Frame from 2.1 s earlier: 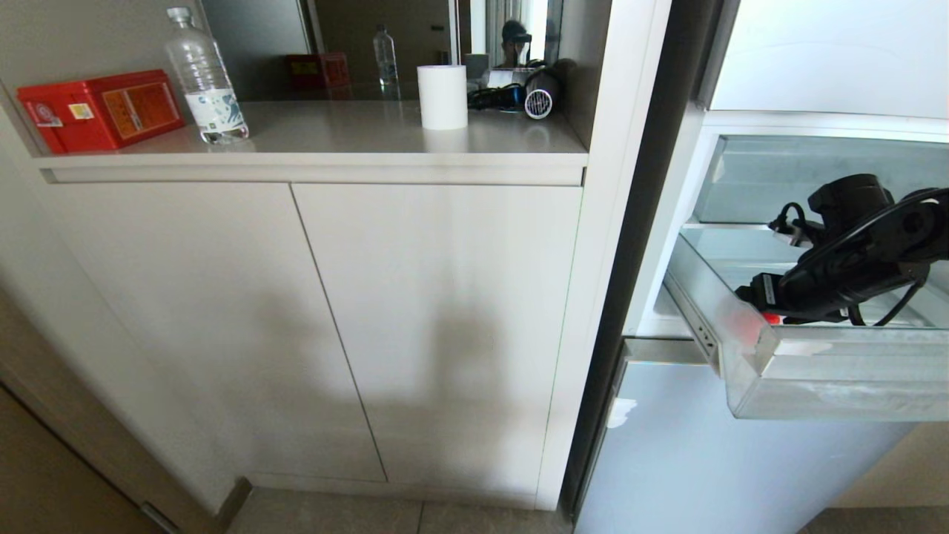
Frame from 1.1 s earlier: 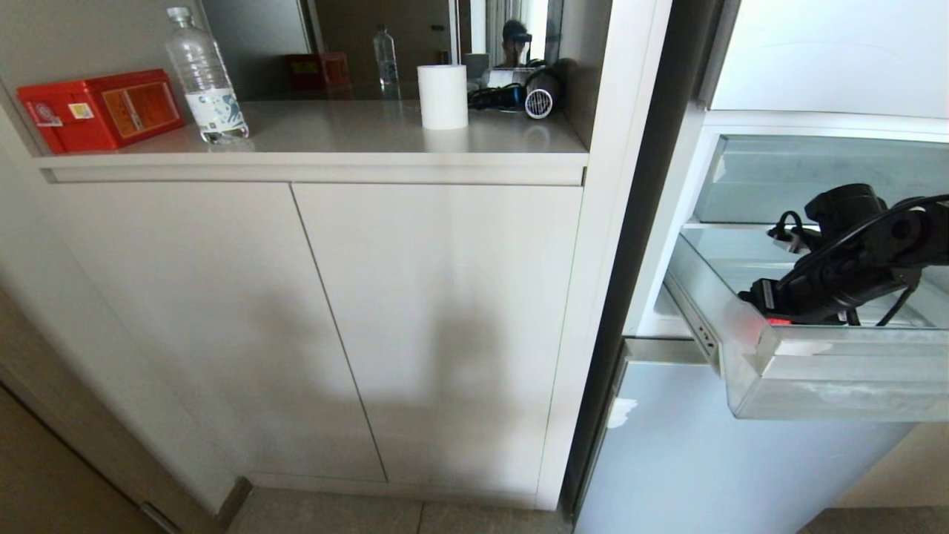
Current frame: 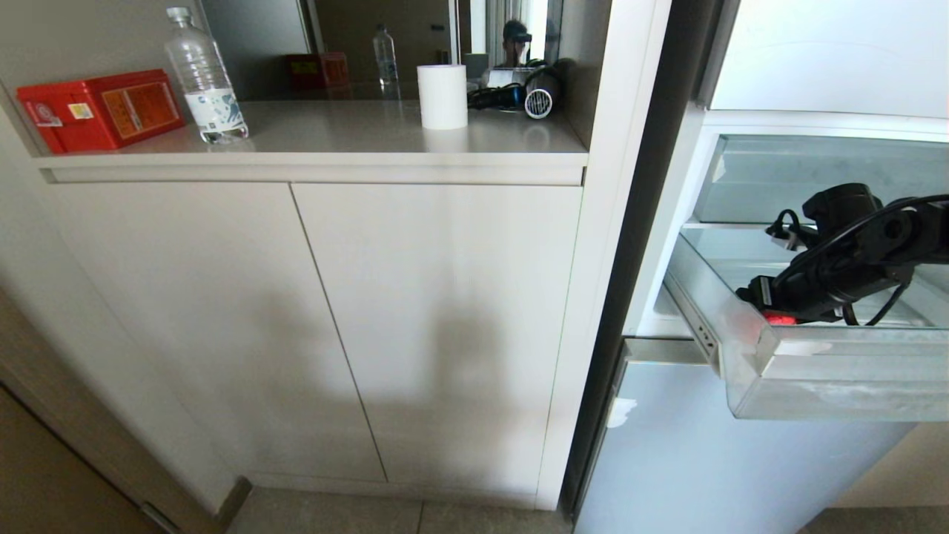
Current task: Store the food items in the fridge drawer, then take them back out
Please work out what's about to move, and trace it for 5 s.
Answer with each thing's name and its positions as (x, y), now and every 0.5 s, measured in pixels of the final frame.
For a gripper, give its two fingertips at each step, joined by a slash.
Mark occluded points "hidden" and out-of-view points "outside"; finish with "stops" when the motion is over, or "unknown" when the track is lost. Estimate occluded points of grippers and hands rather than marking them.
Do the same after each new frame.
red apple: (783, 326) (783, 326) (785, 324) (810, 308) (860, 297) (908, 266) hidden hidden hidden hidden hidden
clear plastic fridge drawer: (830, 320) (830, 320) (830, 320) (831, 323) (833, 329) (833, 329) (833, 329) (833, 329) (833, 329) (794, 319) (711, 297)
robot's right gripper: (728, 313)/(795, 323) (727, 316)/(790, 326) (736, 316)/(784, 323) (768, 304)/(822, 313) (816, 293)/(878, 302) (887, 232)/(948, 250) outside outside outside outside outside

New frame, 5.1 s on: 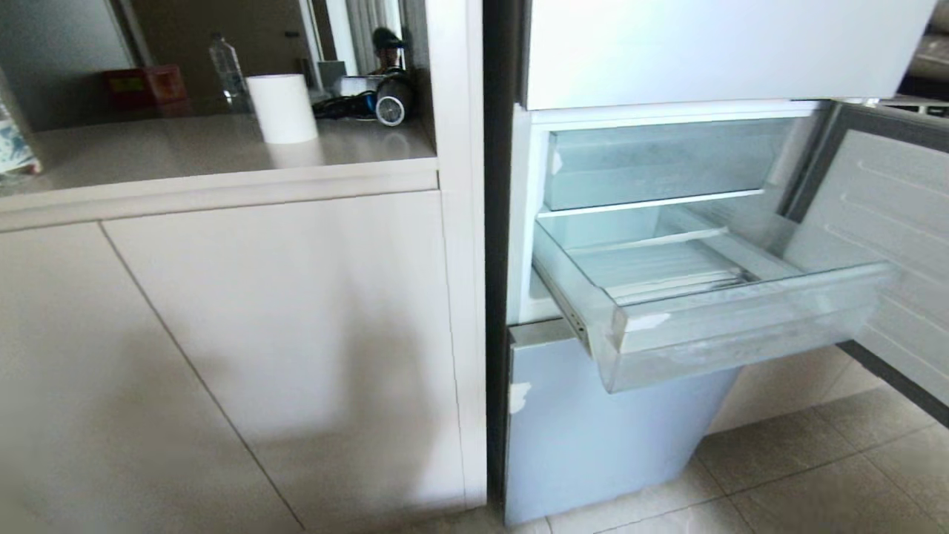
clear plastic fridge drawer: (700, 294) (549, 278) (439, 283) (405, 286) stops
silver fridge door: (897, 249) (807, 249) (710, 229) (681, 224) stops
robot's right gripper: outside outside outside outside outside outside outside outside (931, 310)/outside (921, 305)/outside (923, 300)/outside

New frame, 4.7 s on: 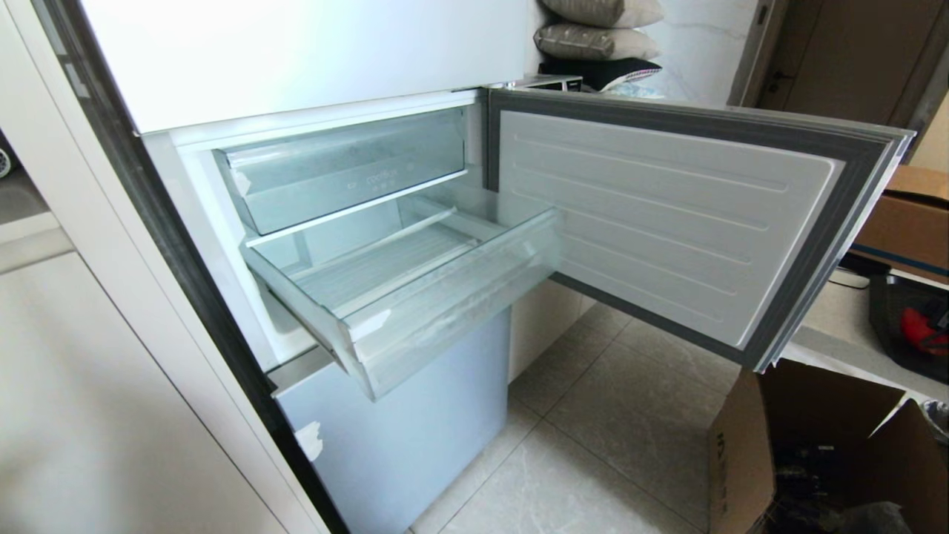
clear plastic fridge drawer: (405, 286) (405, 286) (405, 286) (405, 286) (405, 286) (405, 286) (447, 282) (540, 284) (688, 294) (743, 303) (746, 304)
silver fridge door: (684, 224) (684, 224) (684, 224) (684, 224) (682, 224) (681, 224) (723, 232) (792, 241) (889, 251) (910, 252) (910, 252)
robot's right gripper: (922, 303)/outside (929, 291)/outside outside outside outside outside outside outside outside outside (910, 473)/(912, 473)

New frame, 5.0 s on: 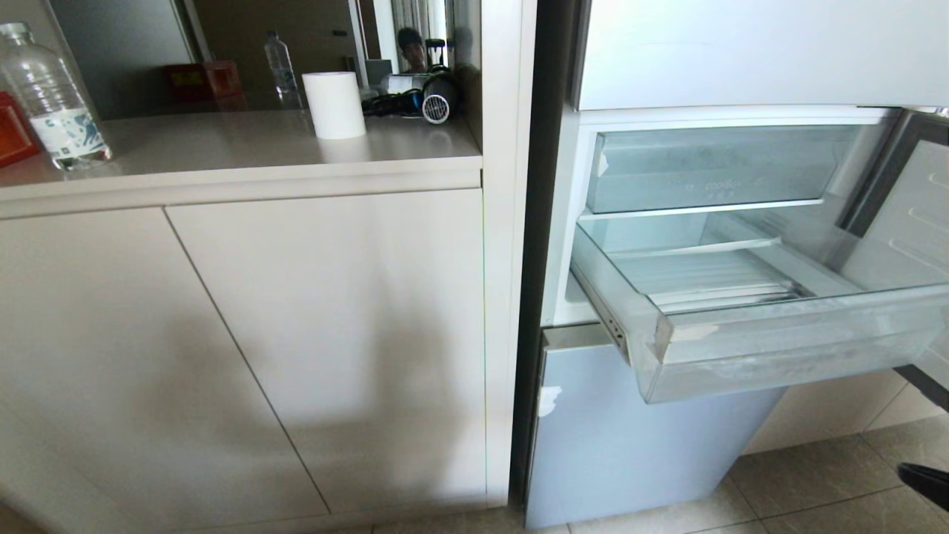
clear plastic fridge drawer: (746, 304) (746, 304) (722, 279) (698, 253) (695, 249) (695, 249) (695, 249) (695, 249) (685, 248) (601, 240) (472, 239)
silver fridge door: (910, 252) (910, 252) (910, 252) (910, 252) (910, 252) (910, 252) (910, 252) (910, 252) (905, 252) (858, 249) (775, 240)
robot's right gripper: (910, 473)/(912, 473) (754, 384)/(756, 384) (699, 334)/(700, 334) (663, 274)/(664, 274) (656, 288)/(657, 288) (709, 320)/(711, 320) (909, 401)/(911, 401) outside outside stops

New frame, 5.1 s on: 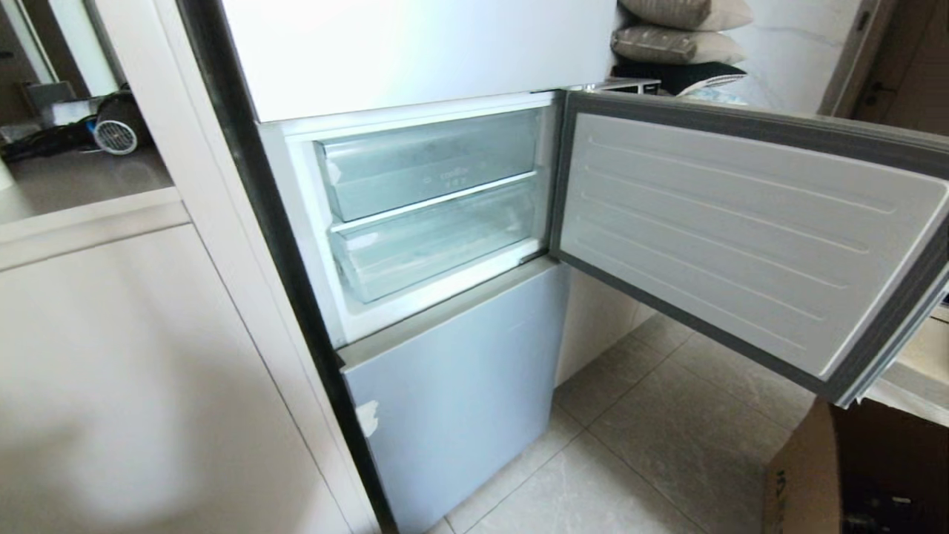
silver fridge door: (753, 237) (746, 236) (741, 234) (741, 234) (741, 234) (741, 235) (741, 237) (739, 244) (715, 263) (638, 278) (544, 274)
robot's right gripper: outside outside outside outside outside outside outside outside (885, 295)/(886, 295) (799, 293)/(800, 293) (686, 260)/(687, 260)

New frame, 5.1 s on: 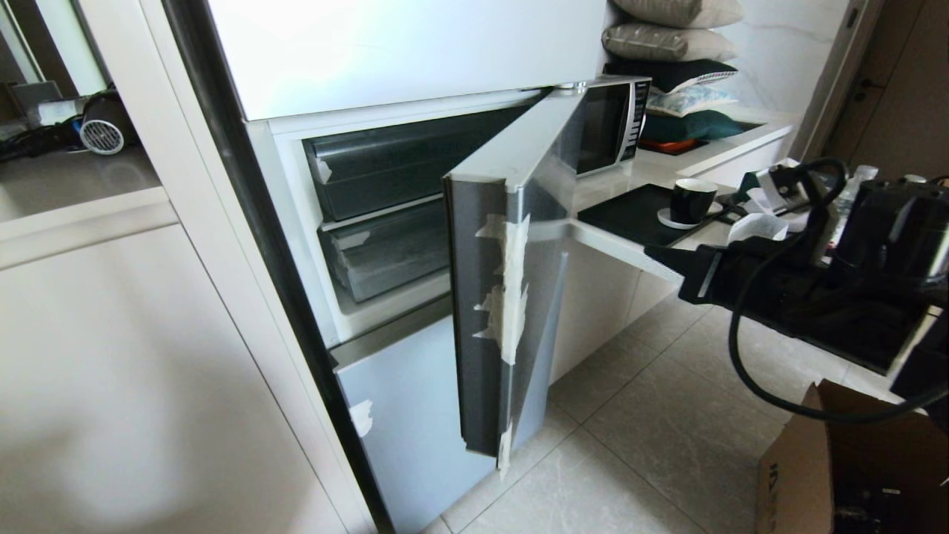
silver fridge door: (519, 271) (506, 267) (470, 248) (440, 228) (430, 221) stops
robot's right gripper: (654, 251)/(655, 251) (562, 240)/(563, 240) (503, 230)/(504, 230) (466, 224)/(467, 224) (472, 244)/(473, 244) (571, 235)/(572, 234) (918, 354)/(920, 353) outside outside outside outside

